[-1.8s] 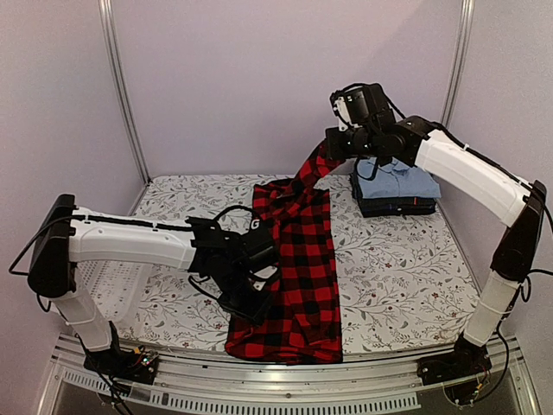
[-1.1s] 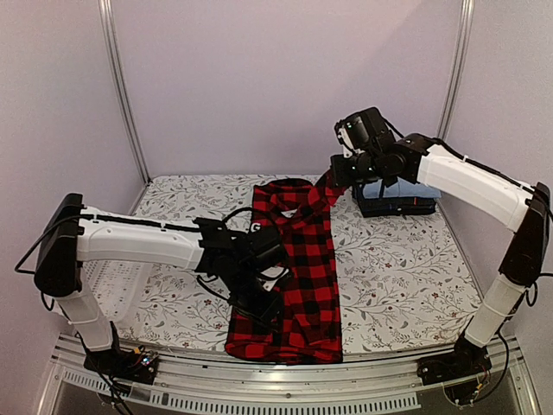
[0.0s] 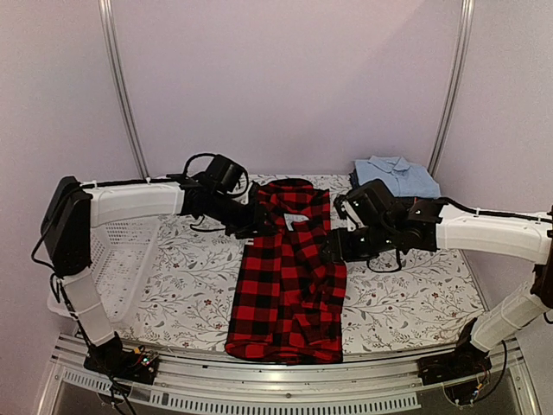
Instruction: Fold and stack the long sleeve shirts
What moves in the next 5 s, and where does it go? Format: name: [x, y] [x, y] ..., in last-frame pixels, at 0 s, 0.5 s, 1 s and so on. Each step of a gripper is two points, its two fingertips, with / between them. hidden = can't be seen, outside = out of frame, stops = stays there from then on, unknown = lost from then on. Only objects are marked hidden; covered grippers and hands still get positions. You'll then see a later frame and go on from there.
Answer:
robot's left gripper: [263, 233]/[276, 228] [275, 214]/[286, 209] [286, 210]/[290, 208] [294, 200]/[294, 200] [290, 188]/[295, 184] [266, 194]/[276, 188] [261, 209]/[269, 203] [254, 205]/[262, 199] [255, 202]/[262, 197] [246, 190]/[254, 183] [232, 227]/[242, 219]
robot's right gripper: [319, 253]/[338, 252] [326, 241]/[346, 238] [328, 240]/[349, 238] [328, 241]/[349, 239] [327, 248]/[348, 245] [315, 264]/[336, 259] [300, 278]/[323, 271] [302, 282]/[323, 276] [308, 285]/[316, 283] [289, 265]/[290, 265] [253, 261]/[268, 261]

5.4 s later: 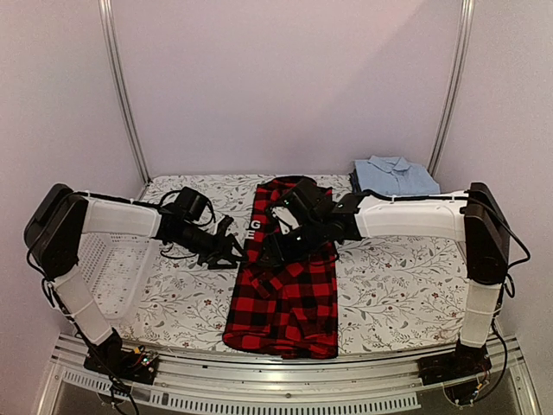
robot's left gripper: [237, 265]/[248, 259] [237, 269]/[247, 264] [236, 265]/[246, 260] [245, 267]/[254, 264] [248, 271]/[256, 268] [256, 271]/[256, 271] [250, 270]/[250, 270] [236, 297]/[236, 297] [240, 293]/[240, 293] [229, 313]/[229, 313] [232, 309]/[232, 309]
robot's right gripper: [258, 262]/[277, 259] [269, 257]/[282, 254] [260, 265]/[273, 261] [265, 276]/[277, 272] [264, 276]/[277, 272] [262, 263]/[275, 259] [276, 239]/[291, 236] [289, 231]/[305, 228] [290, 230]/[308, 228] [274, 276]/[291, 269] [256, 297]/[269, 286]

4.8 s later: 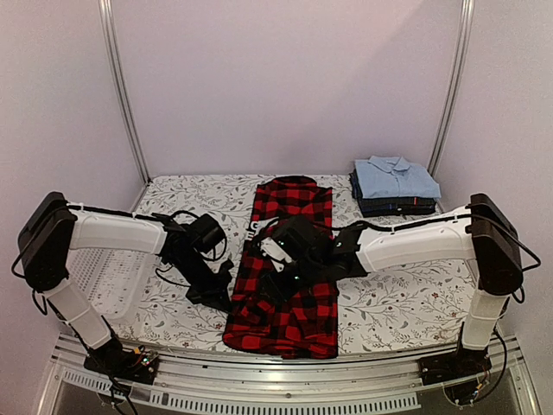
robot's left gripper: [231, 311]/[231, 311] [232, 310]/[232, 310] [234, 307]/[234, 307] [235, 303]/[235, 303] [230, 310]/[235, 309] [231, 287]/[237, 286] [249, 279]/[252, 279] [247, 309]/[249, 309] [244, 306]/[247, 306] [253, 238]/[256, 236] [270, 203]/[273, 202]
robot's right gripper: [258, 294]/[273, 283] [257, 304]/[267, 295] [261, 307]/[263, 304] [264, 297]/[264, 297] [265, 307]/[270, 303] [270, 262]/[281, 257] [258, 222]/[267, 221] [268, 228]/[275, 231] [268, 220]/[275, 223] [275, 218]/[282, 222] [281, 215]/[289, 218]

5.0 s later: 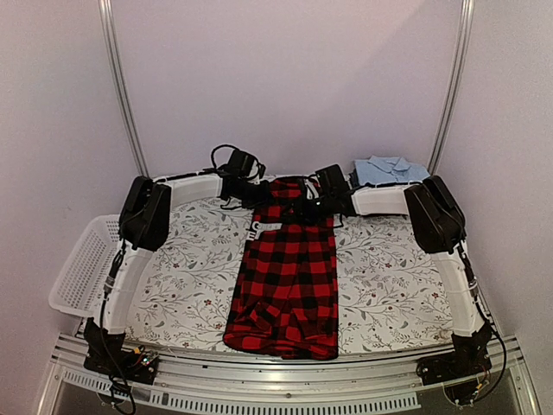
robot's left gripper: [271, 202]/[274, 201] [266, 197]/[269, 195] [267, 197]/[270, 195] [258, 167]/[265, 163] [234, 227]/[243, 224] [225, 270]/[234, 268] [230, 299]/[238, 296] [223, 310]/[230, 307] [219, 314]/[227, 311] [216, 323]/[226, 321] [226, 335]/[231, 334]
robot's right gripper: [283, 215]/[290, 218] [285, 214]/[294, 217] [282, 222]/[290, 225] [281, 225]/[293, 227] [245, 288]/[254, 287] [247, 295]/[254, 294] [240, 313]/[253, 312] [241, 293]/[251, 293] [250, 324]/[259, 323] [259, 315]/[277, 313] [323, 329]/[340, 329]

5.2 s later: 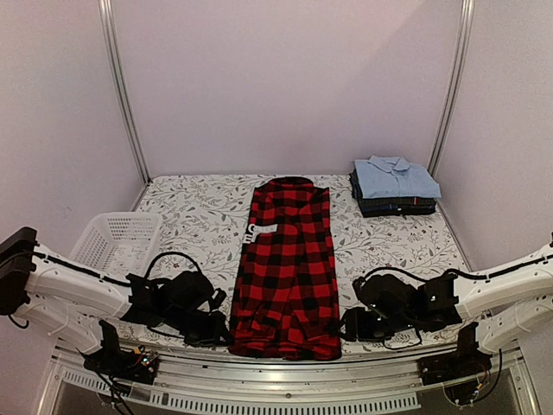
red and black plaid shirt: [287, 274] [287, 275] [287, 275] [287, 276] [287, 275] [287, 275] [287, 265] [287, 247] stops
robot's left gripper: [232, 344]/[234, 343] [224, 340]/[235, 339] [227, 328]/[240, 324] [232, 326]/[244, 324] [239, 329]/[244, 328] [241, 326]/[241, 326] [243, 303]/[243, 303] [243, 267]/[243, 267] [246, 266]/[247, 265] [229, 258]/[245, 248] [225, 279]/[239, 272]
robot's right gripper: [334, 331]/[350, 333] [332, 336]/[347, 339] [328, 332]/[342, 336] [328, 332]/[342, 335] [326, 332]/[335, 334] [327, 328]/[327, 328] [324, 298]/[325, 298] [322, 268]/[322, 269] [321, 267]/[323, 268] [317, 257]/[334, 263] [323, 283]/[336, 285]

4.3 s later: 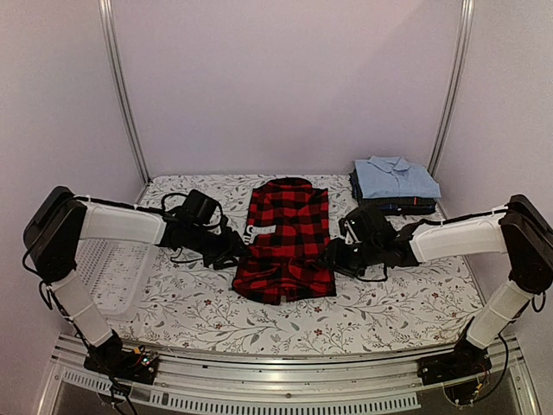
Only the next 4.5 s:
robot's left gripper: [238, 262]/[251, 253] [222, 271]/[236, 263] [230, 285]/[241, 280] [243, 282]/[244, 281] [252, 243]/[252, 243] [239, 238]/[251, 227] [225, 257]/[231, 253] [240, 274]/[244, 272] [244, 275]/[253, 272] [247, 277]/[250, 276]
robot's right gripper: [316, 261]/[330, 267] [321, 276]/[336, 279] [323, 286]/[336, 289] [323, 283]/[326, 284] [320, 246]/[321, 246] [315, 235]/[331, 240] [304, 236]/[315, 236] [298, 240]/[305, 241] [293, 237]/[306, 237] [291, 218]/[305, 218]

